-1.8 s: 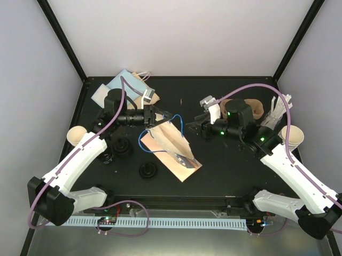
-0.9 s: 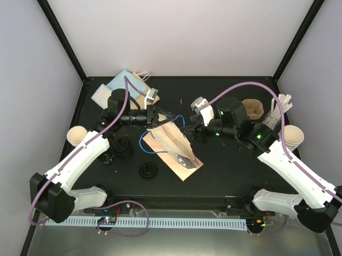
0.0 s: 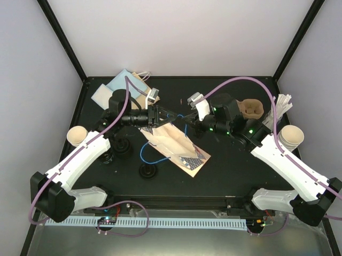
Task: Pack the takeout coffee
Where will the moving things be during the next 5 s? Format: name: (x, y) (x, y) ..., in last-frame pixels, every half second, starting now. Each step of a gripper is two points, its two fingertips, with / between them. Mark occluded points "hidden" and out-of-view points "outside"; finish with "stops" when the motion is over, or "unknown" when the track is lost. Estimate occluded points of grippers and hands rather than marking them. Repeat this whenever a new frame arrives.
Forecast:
checkered paper bag with blue handles: (175, 147) (184, 141) (188, 138) (188, 138) (186, 135) (171, 132) (162, 132) (164, 134) (166, 133) (172, 131) (168, 124)
left gripper: (178, 115)/(177, 117) (154, 121)/(155, 123) (148, 129)/(148, 132) (153, 133)/(153, 136) (152, 121)/(153, 124) (157, 108)/(158, 111) (164, 102)/(164, 104) (168, 104)/(168, 106) (170, 103)/(170, 105) (171, 102)/(171, 105) (172, 99)/(172, 102)
right gripper: (182, 117)/(183, 120) (191, 112)/(192, 114) (194, 110)/(195, 113) (193, 111)/(194, 114) (195, 111)/(196, 114) (199, 119)/(201, 123) (201, 126)/(204, 130) (197, 122)/(199, 127) (187, 116)/(190, 122) (179, 127)/(182, 132) (182, 139)/(184, 143)

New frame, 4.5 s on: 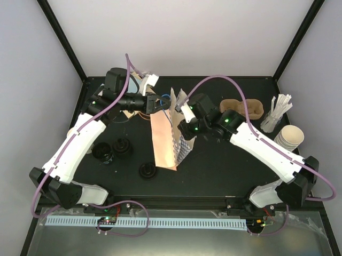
checkered paper bag with blue handles: (172, 131) (168, 124) (166, 123) (165, 133) (176, 142) (185, 144) (186, 139) (186, 134) (191, 129) (198, 125) (201, 124)
left gripper: (171, 102)/(171, 105) (172, 99)/(172, 102) (175, 104)/(175, 107) (175, 111)/(174, 114) (182, 114)/(181, 117) (189, 107)/(189, 110) (194, 102)/(194, 105) (197, 100)/(196, 102) (194, 99)/(193, 102) (191, 101)/(190, 103) (188, 101)/(187, 104)
right gripper: (179, 127)/(182, 132) (182, 139)/(184, 143) (179, 138)/(182, 141) (174, 133)/(176, 136) (178, 131)/(181, 137) (184, 140)/(187, 147) (185, 142)/(188, 149) (184, 141)/(187, 148) (186, 139)/(190, 147) (190, 135)/(194, 144) (194, 133)/(198, 142)

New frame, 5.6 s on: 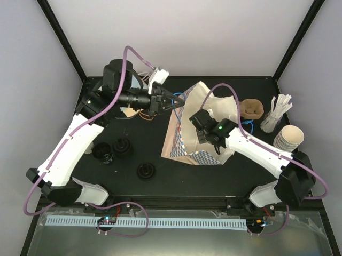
checkered paper bag with blue handles: (200, 126) (199, 131) (197, 135) (197, 139) (197, 139) (196, 139) (196, 139) (195, 139) (193, 123) (184, 111) (181, 109)
left gripper: (185, 102)/(184, 105) (175, 105)/(174, 108) (164, 108)/(164, 111) (152, 111)/(151, 115) (145, 133)/(143, 136) (155, 150)/(154, 152) (155, 141)/(154, 144) (154, 131)/(153, 135) (148, 123)/(147, 126) (145, 119)/(144, 123) (143, 118)/(142, 122)
right gripper: (197, 132)/(201, 142) (196, 124)/(201, 134) (195, 117)/(201, 127) (196, 109)/(202, 120) (210, 118)/(214, 133) (211, 127)/(213, 143) (207, 121)/(209, 136) (204, 115)/(206, 127) (200, 99)/(201, 109) (195, 88)/(196, 94) (193, 86)/(194, 92)

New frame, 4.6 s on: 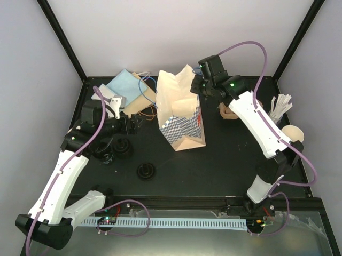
left gripper: (144, 118)/(143, 122) (143, 118)/(142, 122) (142, 119)/(141, 123) (142, 120)/(140, 124) (142, 124)/(140, 128) (142, 130)/(141, 133) (145, 135)/(144, 138) (148, 136)/(146, 139) stops
right gripper: (194, 85)/(194, 91) (193, 86)/(193, 93) (201, 85)/(201, 96) (222, 92)/(219, 108) (224, 101)/(222, 115) (219, 102)/(218, 114) (217, 103)/(219, 112) (220, 107)/(222, 114) (223, 109)/(225, 113) (226, 108)/(228, 113) (227, 106)/(230, 112)

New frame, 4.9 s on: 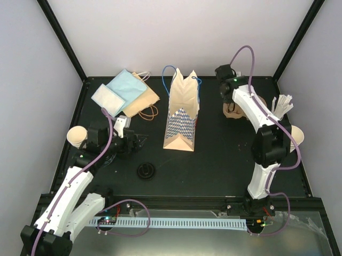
brown pulp cup carrier: (244, 106) (240, 111) (236, 117) (223, 142) (215, 157) (215, 157) (215, 157) (217, 148) (219, 135) (223, 115) (224, 109)
left gripper: (148, 136)/(146, 139) (148, 136)/(146, 139) (148, 136)/(146, 139) (148, 136)/(146, 139) (148, 136)/(146, 139) (148, 136)/(146, 139) (148, 136)/(146, 139) (148, 135)/(146, 139) (148, 132)/(146, 135) (166, 108)/(165, 112) (173, 101)/(172, 105)
right gripper: (228, 105)/(230, 110) (223, 115)/(225, 122) (217, 125)/(220, 133) (210, 138)/(213, 148) (207, 147)/(208, 158) (207, 150)/(207, 161) (206, 151)/(206, 160) (211, 145)/(210, 152) (215, 134)/(214, 140) (219, 113)/(219, 118) (220, 107)/(221, 111)

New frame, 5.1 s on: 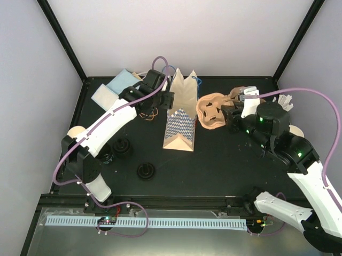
checkered paper bag with blue handles: (182, 110) (176, 111) (170, 113) (172, 117) (179, 120) (177, 122) (178, 123) (182, 126) (182, 127) (185, 130) (188, 130)
brown pulp cup carrier: (224, 108) (220, 110) (220, 106) (203, 109) (193, 114) (188, 125) (185, 125) (189, 122) (188, 125) (188, 132) (188, 134)
left gripper: (173, 101)/(172, 105) (167, 103)/(166, 107) (159, 108)/(158, 111) (161, 111)/(159, 114) (164, 111)/(163, 114) (166, 110)/(165, 113) (168, 109)/(167, 112) (171, 108)/(170, 110) (174, 109)/(172, 111) (180, 112)/(178, 114) (184, 116)/(183, 118)
right gripper: (221, 106)/(222, 110) (216, 108)/(217, 112) (217, 105)/(218, 108) (203, 107)/(204, 110) (195, 111)/(196, 114) (188, 121)/(189, 124) (185, 121)/(186, 124) (190, 117)/(191, 121) (188, 122)/(189, 125) (186, 130)/(188, 134) (187, 132)/(189, 136)

